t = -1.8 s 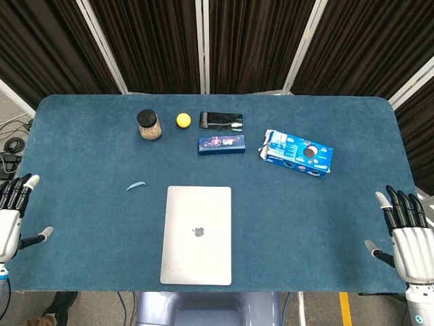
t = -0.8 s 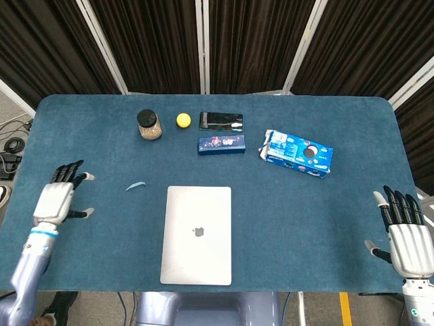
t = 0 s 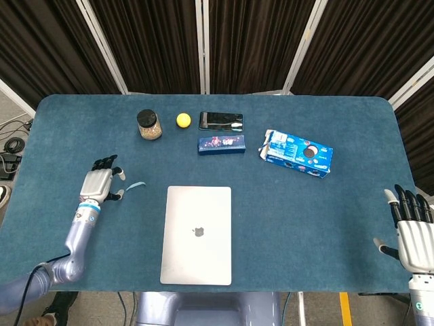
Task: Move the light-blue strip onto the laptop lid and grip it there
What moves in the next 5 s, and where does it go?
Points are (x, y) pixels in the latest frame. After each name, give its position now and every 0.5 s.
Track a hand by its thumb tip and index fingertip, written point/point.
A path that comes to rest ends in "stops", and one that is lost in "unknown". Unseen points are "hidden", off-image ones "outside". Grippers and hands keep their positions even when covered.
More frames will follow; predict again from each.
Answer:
light-blue paper strip: (136, 185) (136, 183) (149, 189) (149, 190) (150, 192) (153, 190) (153, 186) (156, 187) (166, 194) (182, 213) (195, 234)
left robot hand: (123, 191)/(124, 179) (127, 190)/(128, 181) (131, 190)/(132, 181) (136, 194)/(137, 185) (140, 197)/(142, 189) (144, 196)/(146, 190) (146, 194)/(147, 191) (146, 190)/(148, 188) (155, 192)/(157, 190) (173, 207)/(176, 205) (187, 226)/(191, 225)

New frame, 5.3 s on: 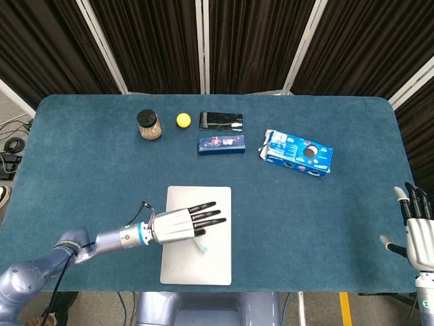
left robot hand: (194, 235)/(197, 236) (201, 233)/(217, 221) (161, 200)/(180, 165) (84, 190)/(76, 138) (55, 199)/(39, 146) (56, 201)/(40, 147) (57, 200)/(41, 147) (58, 200)/(42, 147) stops
right robot hand: (381, 236)/(395, 188) (381, 237)/(394, 188) (379, 231)/(385, 190) (345, 221)/(334, 190) (278, 231)/(262, 217) (230, 241)/(220, 237) (217, 246)/(209, 243) (214, 247)/(207, 243) (211, 246)/(205, 242) (213, 245)/(208, 241) (214, 243)/(208, 240)

